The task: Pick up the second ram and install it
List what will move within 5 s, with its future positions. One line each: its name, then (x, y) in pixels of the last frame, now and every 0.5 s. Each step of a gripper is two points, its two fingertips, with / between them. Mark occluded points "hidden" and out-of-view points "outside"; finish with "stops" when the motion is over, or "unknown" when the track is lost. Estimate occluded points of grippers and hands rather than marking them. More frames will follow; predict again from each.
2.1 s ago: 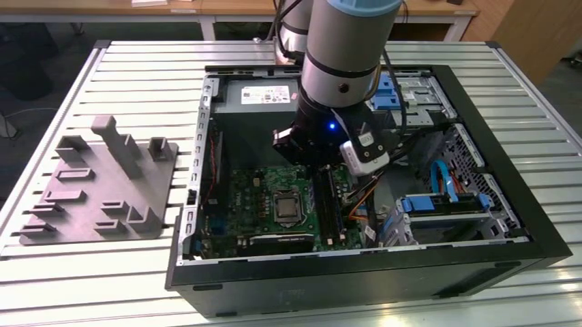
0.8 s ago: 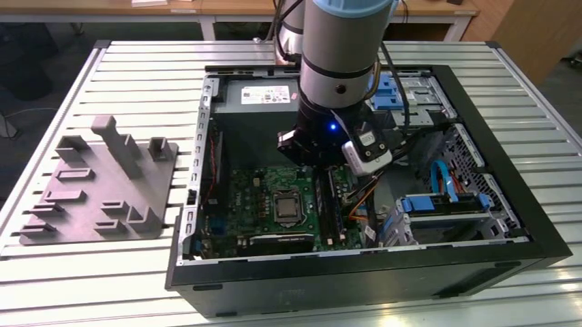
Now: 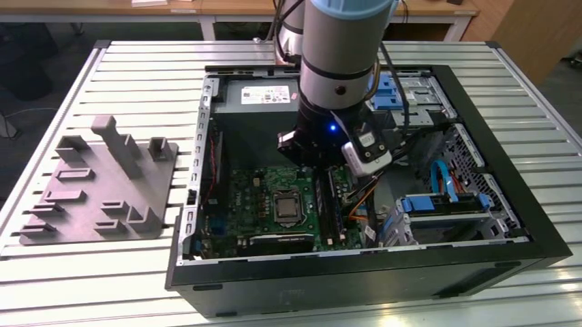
dark blue RAM stick: (319, 189) (319, 190) (319, 190) (319, 191) (318, 192) (319, 193) (320, 194) (320, 195) (322, 197) stops
gripper: (320, 177)/(318, 177) (320, 178)/(318, 178) (320, 179)/(318, 179) (320, 180)/(318, 180) (320, 180)/(318, 180) (320, 182)/(317, 182) (319, 185)/(317, 185) (322, 186)/(319, 186) (324, 186)/(322, 186) (325, 188)/(323, 189) (326, 192)/(323, 192)

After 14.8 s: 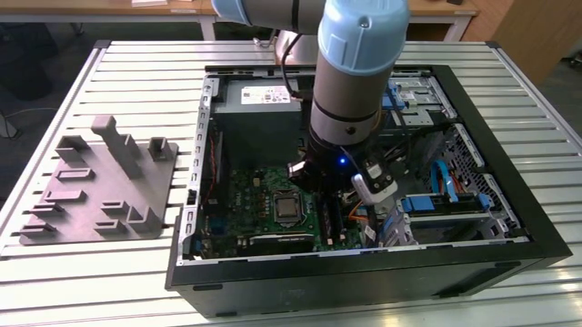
gripper: (327, 199)/(325, 199) (327, 200)/(325, 200) (327, 200)/(325, 200) (327, 199)/(325, 200) (329, 199)/(323, 199) (331, 192)/(324, 193) (329, 187)/(328, 187) stops

